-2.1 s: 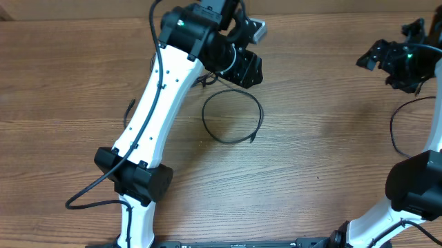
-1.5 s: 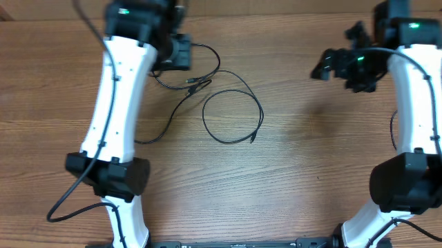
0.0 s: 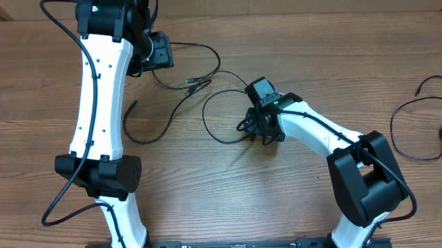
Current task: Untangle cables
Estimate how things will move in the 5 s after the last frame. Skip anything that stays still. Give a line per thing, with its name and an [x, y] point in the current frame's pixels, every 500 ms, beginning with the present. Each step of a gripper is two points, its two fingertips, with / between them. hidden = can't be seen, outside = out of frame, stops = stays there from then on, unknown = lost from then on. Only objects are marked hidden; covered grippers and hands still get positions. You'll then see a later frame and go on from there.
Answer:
thin black cable: [231, 109] [231, 109] [231, 109] [231, 110] [235, 111] [277, 85] [350, 39] [370, 48] [424, 77] [415, 95] [405, 106]
black cable with silver plug: [176, 90] [176, 90] [176, 90] [176, 90] [176, 90] [196, 92] [236, 98] [240, 100] stops
robot's left gripper: [143, 69]/[168, 64] [142, 70]/[168, 65] [140, 101]/[169, 97] [132, 120]/[164, 115] [130, 119]/[162, 114] [129, 119]/[162, 114] [129, 117]/[163, 113] [128, 117]/[163, 112] [128, 117]/[163, 112] stops
robot's right gripper: [252, 126]/[273, 132] [253, 125]/[272, 134] [254, 128]/[267, 134] [253, 135]/[257, 136] [258, 138]/[258, 138] [313, 89]/[313, 89] [390, 57]/[390, 57] [411, 55]/[412, 55] outside outside [364, 67]/[393, 86]

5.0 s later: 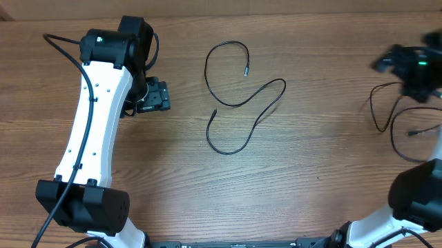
black cable with silver plug: [240, 100] [240, 100] [240, 100] [266, 94] [356, 76] [385, 81] [395, 91] [405, 101] stops
robot's left gripper: [125, 116]/[160, 110] [124, 116]/[160, 109] [123, 116]/[159, 109] [123, 115]/[160, 108] [123, 115]/[160, 108] [124, 114]/[160, 107] [124, 112]/[161, 104] [125, 103]/[163, 95] [122, 111]/[161, 107] [115, 146]/[155, 140] [97, 148]/[139, 136]
robot's right gripper: [364, 67]/[393, 86] [280, 91]/[307, 97] [269, 101]/[281, 105] [299, 92]/[299, 92] [436, 27]/[436, 27] outside outside [418, 54]/[437, 76] [312, 75]/[345, 79] [297, 92]/[332, 97] [304, 104]/[340, 108]

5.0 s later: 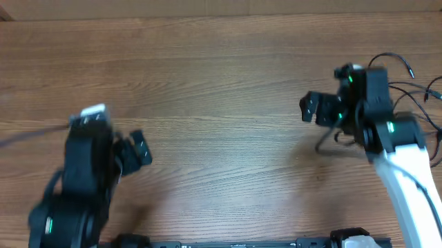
robot's left gripper: [97, 148]/[139, 136] [92, 165]/[135, 153] [93, 169]/[135, 156] [93, 169]/[135, 156] [93, 169]/[136, 157] [93, 169]/[136, 157] [93, 169]/[136, 157] [93, 169]/[136, 157] [93, 169]/[136, 157] [89, 171]/[131, 157] [95, 155]/[134, 145]
robot's right gripper: [304, 104]/[340, 108] [313, 125]/[350, 128] [308, 125]/[344, 129] [316, 111]/[355, 111] [333, 125]/[374, 123] [335, 130]/[377, 128] [317, 140]/[355, 136] stops

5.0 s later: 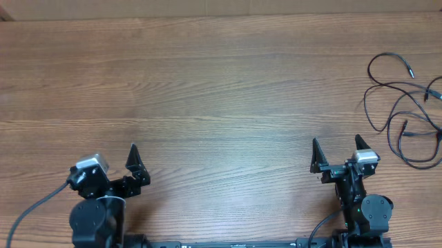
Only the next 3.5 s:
robot's left gripper: [95, 157]/[134, 146] [97, 140]/[137, 135] [109, 144]/[148, 142] [112, 146]/[151, 145] stops

